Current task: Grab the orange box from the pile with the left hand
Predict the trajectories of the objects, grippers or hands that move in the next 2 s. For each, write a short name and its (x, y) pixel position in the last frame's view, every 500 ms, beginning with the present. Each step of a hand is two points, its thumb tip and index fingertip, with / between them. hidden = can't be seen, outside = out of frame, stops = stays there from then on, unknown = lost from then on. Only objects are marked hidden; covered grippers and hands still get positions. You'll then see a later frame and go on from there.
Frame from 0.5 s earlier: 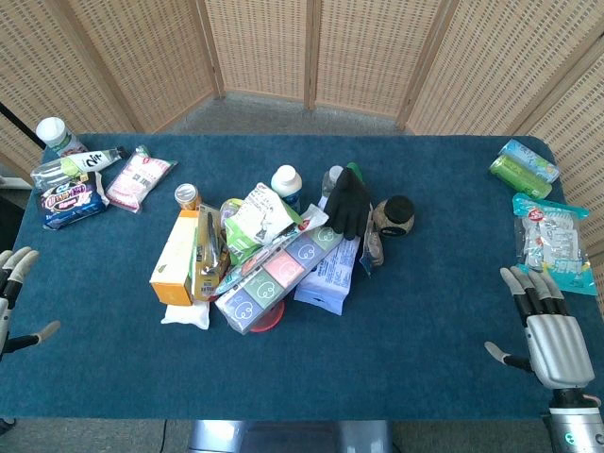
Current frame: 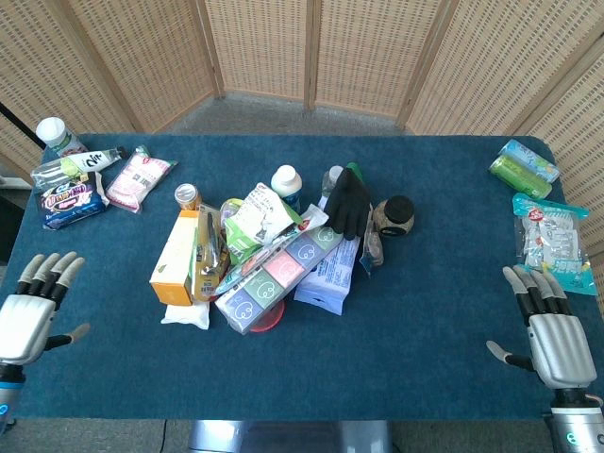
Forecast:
orange box: (176, 257) (176, 257) (176, 257) (181, 256) (163, 246)
left robot hand: (88, 327)/(83, 260) (151, 318)/(155, 261) (168, 306)/(175, 251) (166, 299)/(172, 261) (144, 291)/(142, 248)

